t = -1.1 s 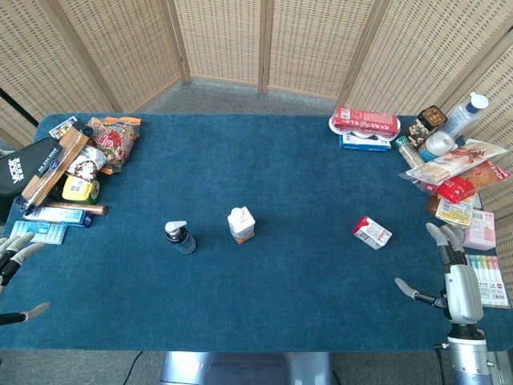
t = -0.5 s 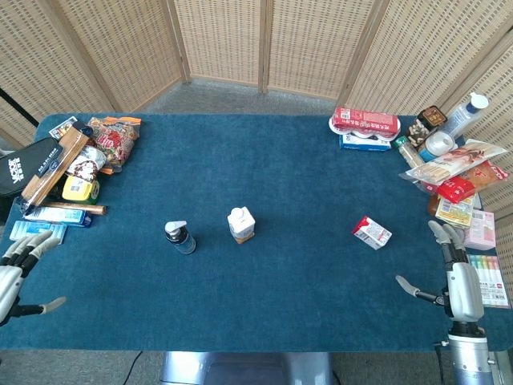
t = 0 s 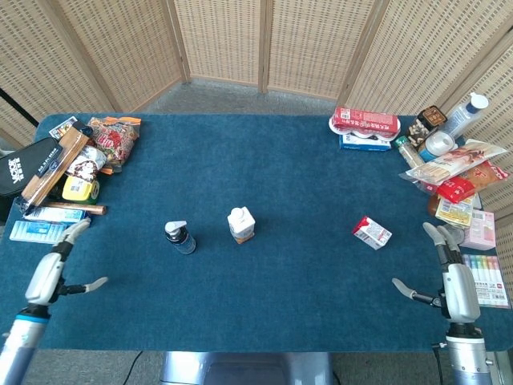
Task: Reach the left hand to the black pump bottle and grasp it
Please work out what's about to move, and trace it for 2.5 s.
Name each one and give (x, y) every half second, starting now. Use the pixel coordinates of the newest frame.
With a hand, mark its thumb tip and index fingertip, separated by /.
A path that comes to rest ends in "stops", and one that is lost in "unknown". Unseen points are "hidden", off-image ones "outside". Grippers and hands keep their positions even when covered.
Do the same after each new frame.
black pump bottle: (180, 238) (180, 238) (180, 238) (180, 238) (177, 242) (149, 223)
left robot hand: (107, 278)/(89, 223) (143, 267)/(129, 213) (173, 258)/(163, 205) (196, 255)/(190, 206) (198, 246)/(188, 233) (172, 229)/(159, 214)

